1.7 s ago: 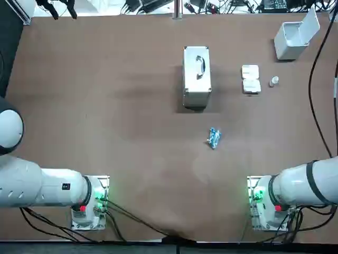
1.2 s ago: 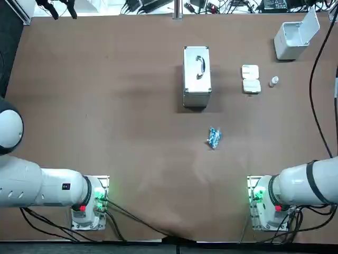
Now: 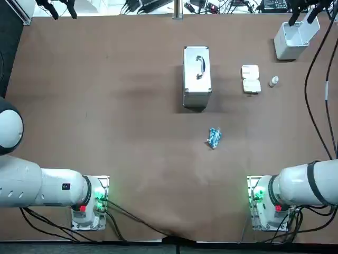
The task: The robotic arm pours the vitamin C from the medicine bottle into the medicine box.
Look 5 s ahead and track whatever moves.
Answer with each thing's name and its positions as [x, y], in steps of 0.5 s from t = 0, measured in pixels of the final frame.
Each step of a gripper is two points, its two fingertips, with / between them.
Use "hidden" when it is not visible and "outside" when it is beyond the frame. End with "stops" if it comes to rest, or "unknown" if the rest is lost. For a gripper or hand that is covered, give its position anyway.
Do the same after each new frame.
right gripper: [290, 25]/[309, 23] [291, 28]/[306, 24] [291, 31]/[303, 24] [291, 34]/[300, 25] [291, 38]/[299, 29] [290, 51]/[297, 42] [292, 59]/[297, 49] [290, 66]/[294, 54] [287, 75]/[290, 62] [282, 81]/[285, 68] [277, 84]/[282, 71]

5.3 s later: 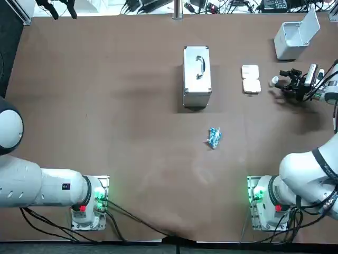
small white medicine bottle: [274, 81] [274, 81] [274, 81] [274, 81] [274, 81] [274, 81] [274, 81] [273, 81] [272, 78] [272, 71] [273, 65]
right gripper: [275, 85]/[280, 73] [272, 87]/[277, 75] [271, 88]/[276, 75] [270, 88]/[275, 75] [270, 87]/[274, 75] [269, 86]/[274, 76] [269, 85]/[273, 76] [269, 84]/[272, 76] [267, 82]/[270, 73] [268, 75]/[271, 67] [268, 69]/[272, 61]

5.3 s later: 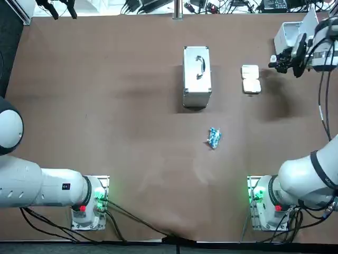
small white medicine bottle: [273, 61] [270, 59] [268, 59] [268, 61] [266, 61] [265, 62] hidden hidden hidden hidden hidden
right gripper: [268, 65]/[272, 57] [265, 64]/[269, 55] [265, 66]/[268, 57] [265, 68]/[268, 59] [264, 68]/[267, 59] [264, 69]/[265, 60] [262, 71]/[264, 62] [260, 72]/[261, 63] [257, 73]/[259, 64] [255, 74]/[257, 65] [253, 74]/[255, 66]

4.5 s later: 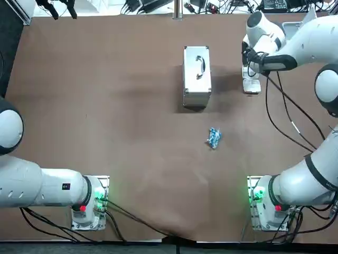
small white medicine bottle: hidden hidden hidden hidden hidden hidden [258, 60] [263, 56] [268, 52] [271, 52] [273, 52]
right gripper: [255, 74]/[257, 65] [253, 74]/[255, 66] [252, 75]/[254, 66] [251, 75]/[253, 66] [251, 75]/[253, 66] [253, 72]/[255, 64] [258, 68]/[259, 60] [262, 65]/[264, 55] [267, 61]/[269, 51] [268, 60]/[271, 50] [270, 59]/[273, 49]

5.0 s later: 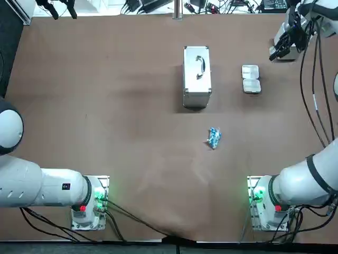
small white medicine bottle: [273, 52] [278, 53] [280, 56] [279, 61] [275, 70] [273, 76] [272, 77] stops
right gripper: [270, 59]/[273, 49] [274, 60]/[278, 51] [276, 62]/[280, 53] [274, 66]/[278, 58] [271, 74]/[275, 66] [268, 80]/[272, 72] [268, 81]/[272, 73] [267, 84]/[271, 75] [268, 84]/[274, 74] [270, 84]/[277, 74] [272, 87]/[278, 76]

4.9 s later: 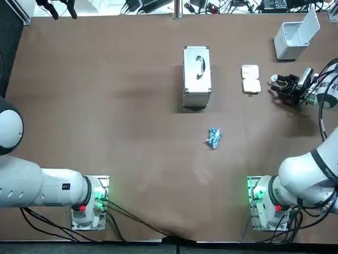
right gripper: [271, 88]/[277, 77] [275, 86]/[281, 74] [279, 83]/[286, 72] [283, 80]/[289, 70] [284, 72]/[290, 63] [282, 61]/[290, 54] [278, 50]/[290, 47] [274, 41]/[289, 40] [283, 22]/[301, 22] [285, 23]/[303, 24] [287, 15]/[306, 16]

